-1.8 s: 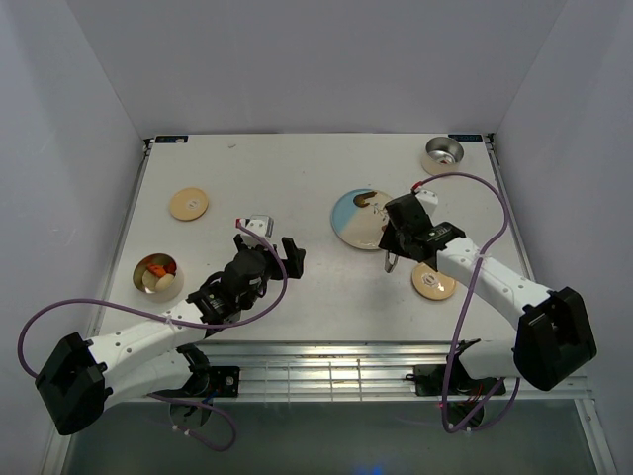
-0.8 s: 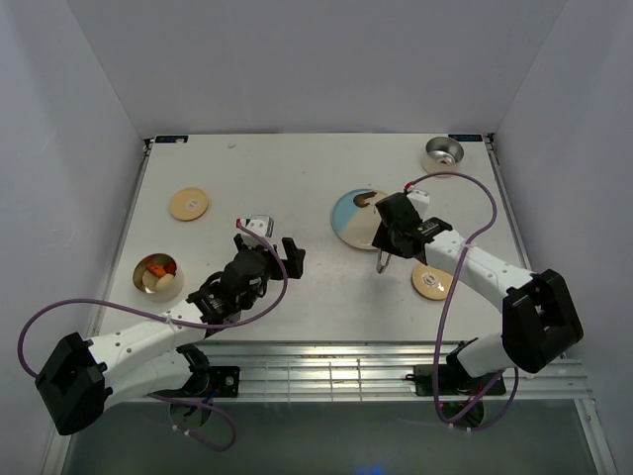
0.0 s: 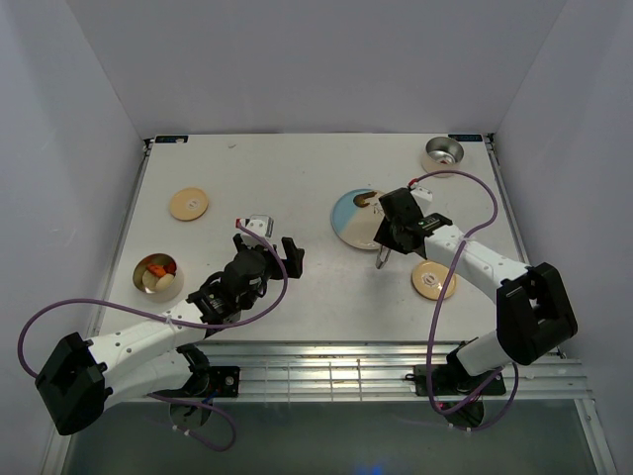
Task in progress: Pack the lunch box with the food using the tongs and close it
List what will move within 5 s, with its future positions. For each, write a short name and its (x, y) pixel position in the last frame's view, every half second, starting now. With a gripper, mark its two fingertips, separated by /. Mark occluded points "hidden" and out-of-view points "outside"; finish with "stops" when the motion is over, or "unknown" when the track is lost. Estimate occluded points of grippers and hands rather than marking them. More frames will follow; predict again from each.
metal tongs: (388, 236) (384, 232) (381, 220) (378, 217) (376, 219) (376, 223) (377, 228) (378, 224) (422, 191) (447, 167) (451, 164)
reddish meat piece: hidden (377, 225) (370, 216) (367, 212) (365, 213) (365, 211) (366, 208) (370, 204) hidden hidden hidden
robot's right gripper: (380, 238)/(393, 243) (378, 237)/(390, 240) (374, 226)/(387, 227) (374, 222)/(385, 222) (369, 224)/(384, 224) (368, 229)/(385, 229) (371, 232)/(382, 232) (374, 228)/(381, 228) (405, 204)/(411, 205) (448, 160)/(454, 162) (440, 167)/(445, 170)

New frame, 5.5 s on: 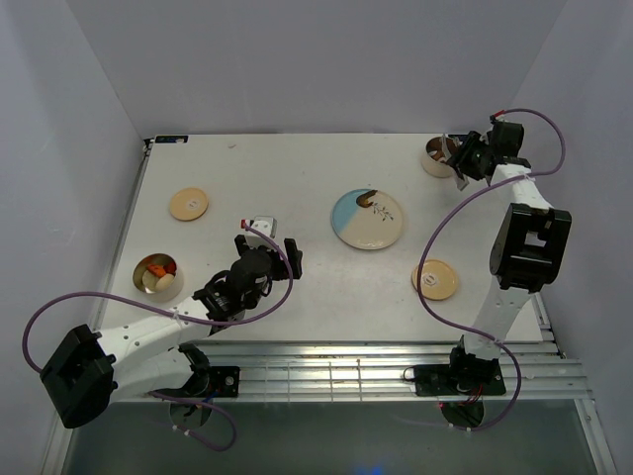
metal tongs: (455, 161) (409, 183) (374, 204) (369, 214) (371, 216) (373, 217) (375, 220) (378, 222) stops
robot's right gripper: (448, 163)/(459, 169) (396, 179)/(409, 183) (366, 207)/(382, 210) (361, 215)/(376, 220) (363, 217)/(376, 222) (362, 216)/(376, 221) (360, 218)/(374, 223) (370, 225)/(384, 229) stops

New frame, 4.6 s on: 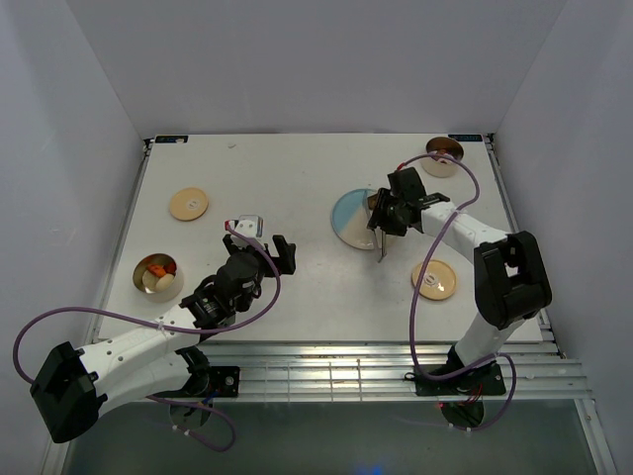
metal tongs: (378, 224) (378, 226) (380, 232) (381, 231) (391, 215) (439, 168) (449, 168) (446, 169) (445, 172) (450, 178) (437, 177)
brown shrimp: (375, 201) (372, 201) (372, 202) (373, 200) (386, 184) (442, 139) (453, 145) (448, 147) (446, 150) stops
robot's right gripper: (369, 226)/(384, 231) (369, 231)/(382, 233) (376, 238)/(384, 238) (378, 236)/(383, 237) (381, 229)/(386, 230) (438, 168)/(442, 170) (444, 174)/(448, 176) (440, 173)/(444, 175) (439, 177)/(444, 180) (444, 179)/(453, 185) (431, 174)/(439, 178)

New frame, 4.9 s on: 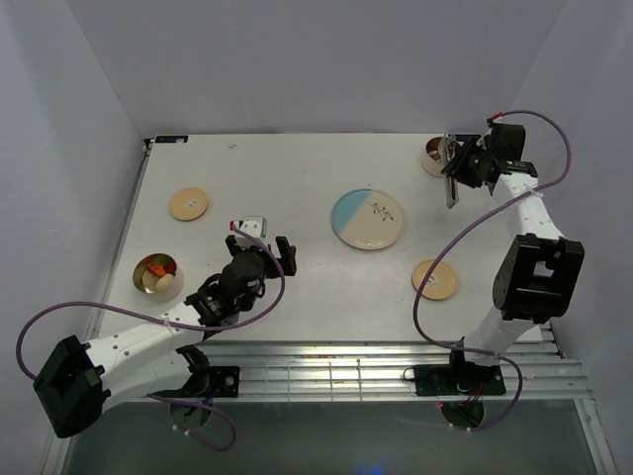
metal tongs: (451, 170) (355, 216) (305, 240) (290, 248) (287, 250) (292, 247) (293, 250) (295, 256) stops
robot's left gripper: (261, 245)/(293, 246) (253, 243)/(285, 244) (245, 244)/(276, 243) (240, 243)/(270, 240) (239, 243)/(269, 240) (239, 243)/(268, 240) (238, 243)/(268, 241) (238, 245)/(268, 241) (240, 244)/(270, 241) stops
robot's right gripper: (442, 172)/(450, 176) (347, 221)/(357, 221) (294, 249)/(304, 248) (281, 253)/(295, 253) (278, 254)/(299, 254) (279, 248)/(304, 248) (283, 257)/(308, 257) (283, 263)/(313, 262) (326, 235)/(355, 237) (441, 266)/(455, 276) (439, 275)/(453, 287)

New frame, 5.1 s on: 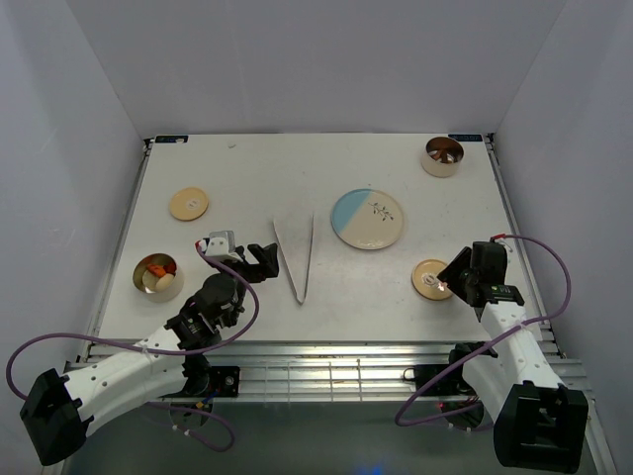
round tan lid: (433, 280) (433, 280) (433, 280) (427, 274) (429, 268) (438, 243) (446, 184) (456, 133) (446, 142) (446, 145) (444, 148)
robot's left gripper: (243, 246)/(274, 243) (243, 246)/(274, 243) (243, 245)/(274, 243) (242, 245)/(274, 243) (241, 244)/(272, 241) (248, 245)/(279, 245) (264, 247)/(294, 251) stops
robot's right gripper: (441, 274)/(455, 286) (446, 277)/(460, 289) (444, 285)/(456, 295) (448, 283)/(449, 284) (450, 276)/(451, 276) (458, 249)/(459, 250) (473, 174)/(473, 174) (475, 140)/(475, 141) (464, 152)/(464, 152) stops

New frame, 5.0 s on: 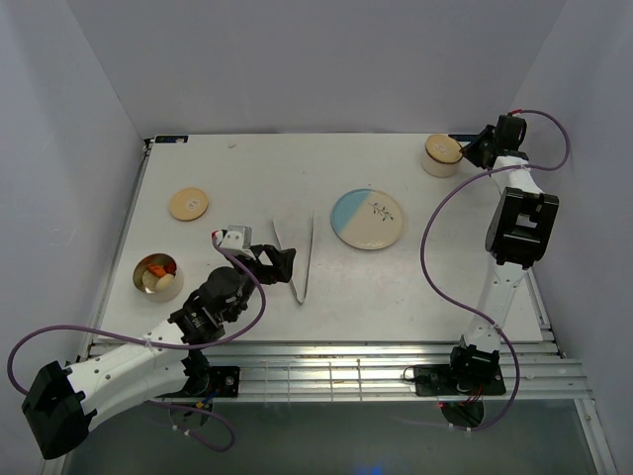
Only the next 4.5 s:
robot's right gripper: (462, 152)/(465, 155) (459, 154)/(466, 160) (449, 143)/(457, 147) (445, 132)/(445, 132) (427, 139)/(428, 140) (421, 142)/(421, 142) (419, 143)/(420, 143) (424, 141)/(425, 141) (423, 154)/(423, 154) (424, 147)/(424, 147)

